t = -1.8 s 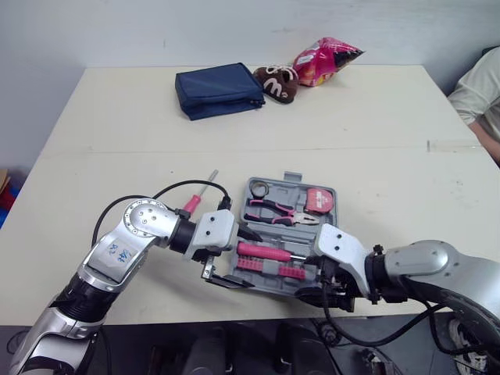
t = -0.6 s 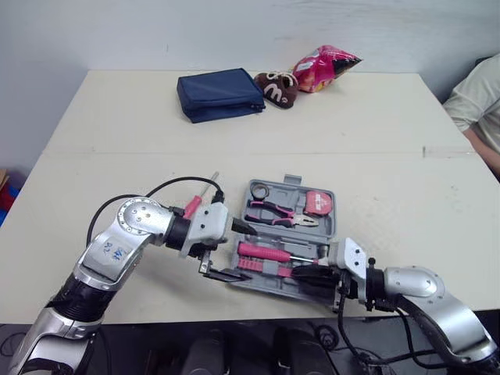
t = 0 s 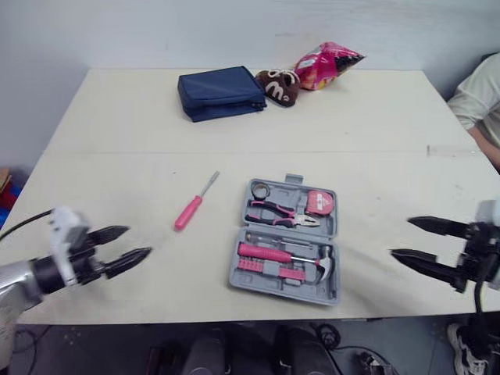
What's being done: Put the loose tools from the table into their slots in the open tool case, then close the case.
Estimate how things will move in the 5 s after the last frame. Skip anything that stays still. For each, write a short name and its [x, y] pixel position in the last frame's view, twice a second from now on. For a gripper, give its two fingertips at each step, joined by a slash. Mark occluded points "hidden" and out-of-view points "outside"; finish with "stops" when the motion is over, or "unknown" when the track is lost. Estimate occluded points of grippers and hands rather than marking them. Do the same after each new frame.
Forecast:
pink-handled screwdriver: [195, 202] [195, 202] [223, 221] [252, 239] [274, 260] [283, 280] stops
left gripper: [130, 227]/[152, 249] [107, 218]/[137, 234] [159, 227]/[176, 244] [210, 236]/[215, 254] [248, 250]/[244, 267] [261, 268]/[256, 281] [267, 272]/[263, 282] [273, 275]/[270, 282] [269, 275]/[266, 279] [237, 250]/[235, 253] [235, 225]/[234, 228]
right gripper: [407, 220]/[389, 252] [416, 202]/[397, 235] [386, 221]/[373, 259] [355, 239]/[350, 282] [339, 254]/[338, 300] [343, 262]/[341, 308] [340, 261]/[338, 307] [337, 260]/[335, 306] [341, 255]/[336, 299] [364, 242]/[352, 271] [354, 238]/[347, 248]

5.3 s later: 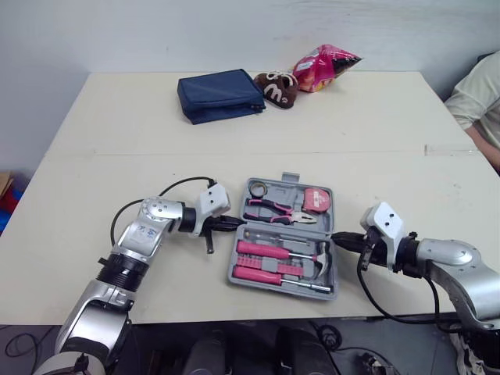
pink-handled screwdriver: [280, 280] [289, 282] [289, 282] [289, 282] [289, 269] [283, 245] [280, 247] hidden hidden hidden hidden
grey plastic tool case: [284, 238] [288, 238] [288, 238] [288, 238] [289, 225] [286, 203] [287, 219] [281, 232] [289, 233] [298, 228] [301, 227]
left gripper: [246, 222]/[244, 225] [241, 230]/[238, 234] [240, 211]/[238, 215] [245, 209]/[242, 213] [241, 198]/[240, 202] [237, 181]/[239, 186] [227, 191]/[234, 199] [175, 205]/[196, 228] [244, 182]/[243, 185] [251, 199]/[250, 202] [281, 210]/[279, 213]
right gripper: [331, 235]/[331, 238] [335, 234]/[336, 237] [349, 202]/[327, 216] [318, 208]/[318, 212] [326, 197]/[325, 201] [328, 179]/[326, 183] [339, 198]/[329, 203] [357, 256]/[343, 291] [312, 270]/[312, 273] [334, 249]/[333, 252] [330, 243]/[329, 246]

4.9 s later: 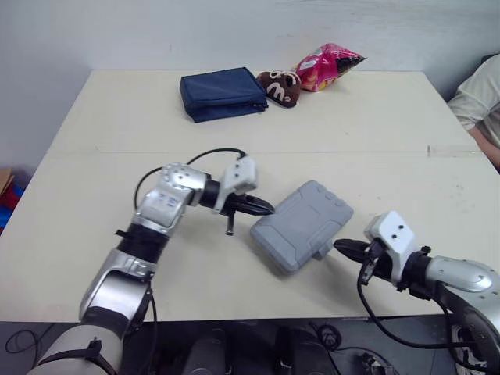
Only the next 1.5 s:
grey plastic tool case: [302, 227] [298, 226] [293, 224] [287, 222]
left gripper: [275, 209]/[273, 213] [296, 211]/[295, 215] [295, 209]/[294, 216] [284, 206]/[284, 218]
right gripper: [334, 242]/[334, 245] [319, 246]/[318, 249] [318, 244]/[316, 249] [325, 236]/[320, 247]

